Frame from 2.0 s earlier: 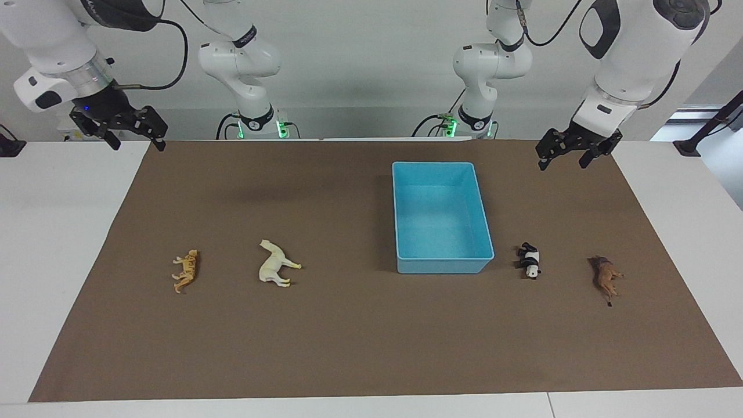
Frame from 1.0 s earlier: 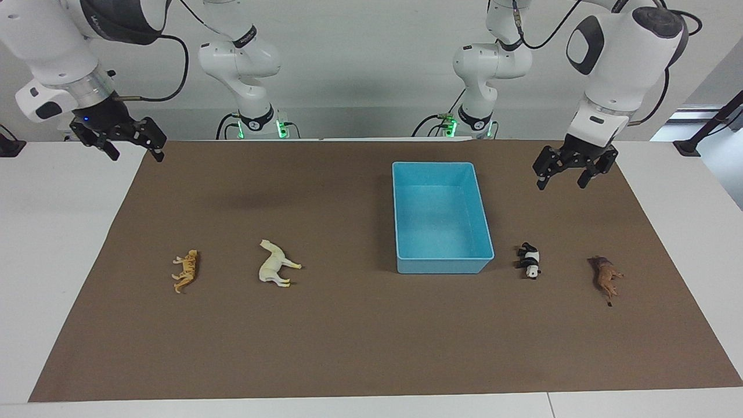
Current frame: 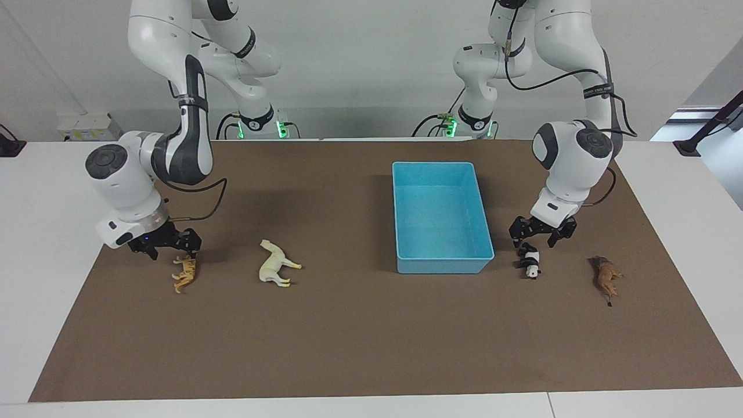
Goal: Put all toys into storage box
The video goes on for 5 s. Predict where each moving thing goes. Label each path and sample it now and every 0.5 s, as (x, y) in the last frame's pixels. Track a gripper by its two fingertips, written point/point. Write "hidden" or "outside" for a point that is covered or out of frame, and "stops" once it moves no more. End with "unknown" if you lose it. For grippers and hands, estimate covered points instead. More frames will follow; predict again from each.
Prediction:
orange toy tiger: (186, 269) (186, 269) (186, 271) (181, 271) (169, 249) (156, 228) (189, 223) (344, 185) (428, 192) (432, 216) (430, 223)
black and white toy panda: (529, 260) (529, 260) (531, 260) (536, 261) (537, 239) (460, 230) (426, 220) stops
robot's left gripper: (519, 245)/(551, 244) (515, 256)/(545, 255) (516, 257)/(543, 256) (525, 257)/(542, 257) (532, 232)/(552, 231) (451, 196)/(474, 196) (481, 204)/(517, 204) (571, 240)/(608, 240) (584, 266)/(620, 268) (602, 274)/(639, 274) (602, 277)/(638, 277)
robot's right gripper: (157, 258)/(193, 257) (163, 269)/(198, 266) (172, 274)/(201, 272) (181, 272)/(193, 271) (170, 248)/(184, 247) (154, 220)/(169, 219) (181, 220)/(195, 219) (348, 184)/(362, 185) (430, 195)/(442, 196) (417, 189)/(447, 195) (333, 215)/(367, 230)

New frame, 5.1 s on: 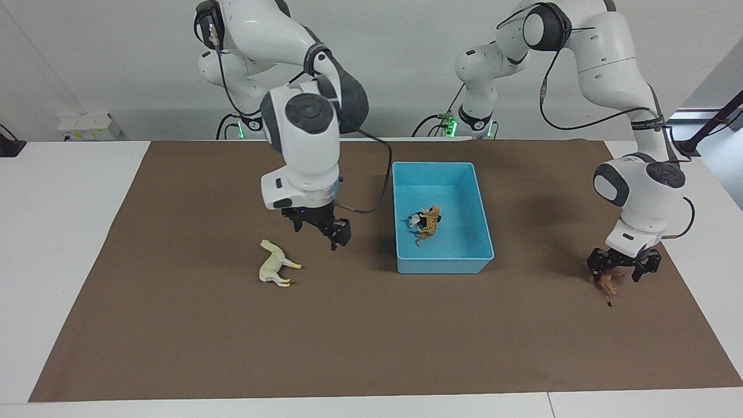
cream toy horse: (275, 265) (275, 265) (275, 265) (275, 266) (275, 266) (276, 267) (277, 264) (305, 236) (395, 195) (455, 207) (460, 232)
brown toy lion: (606, 276) (606, 276) (608, 279) (612, 282) (618, 280) (549, 256) (460, 245) (433, 250) stops
robot's left gripper: (601, 276)/(637, 277) (599, 276)/(635, 276) (600, 277)/(630, 277) (602, 278)/(626, 278) (618, 276)/(645, 276) (545, 252)/(571, 249) (448, 218)/(482, 214) (499, 229)/(534, 225) (557, 206)/(595, 200) (556, 184)/(594, 178) (552, 184)/(588, 178)
robot's right gripper: (301, 230)/(334, 247) (262, 262)/(290, 278) (262, 263)/(289, 277) (263, 266)/(290, 280) (263, 266)/(291, 279) (263, 265)/(291, 275) (271, 269)/(284, 273) (271, 240)/(286, 244) (399, 189)/(416, 191) (431, 191)/(454, 193) (404, 189)/(440, 197)

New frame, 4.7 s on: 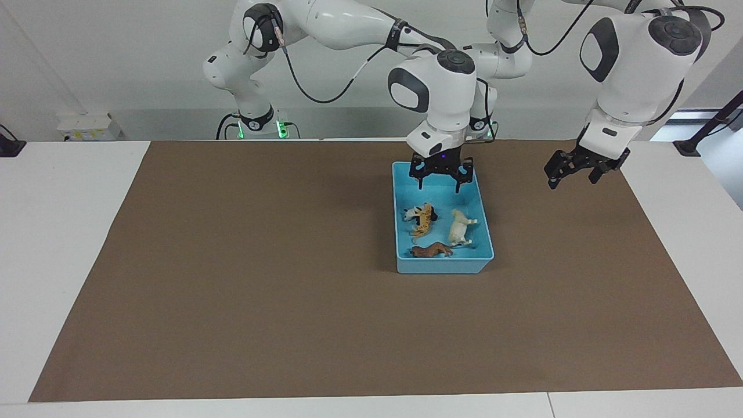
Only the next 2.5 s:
robot's left gripper: (555, 185)/(592, 179) (552, 183)/(588, 177) (560, 171)/(595, 164) (559, 166)/(595, 159) (556, 167)/(592, 160) (553, 166)/(590, 161)
robot's right gripper: (422, 188)/(455, 192) (353, 200)/(392, 208) (189, 237)/(234, 237) (132, 194)/(173, 196) (114, 136)/(157, 138) (111, 146)/(154, 148)

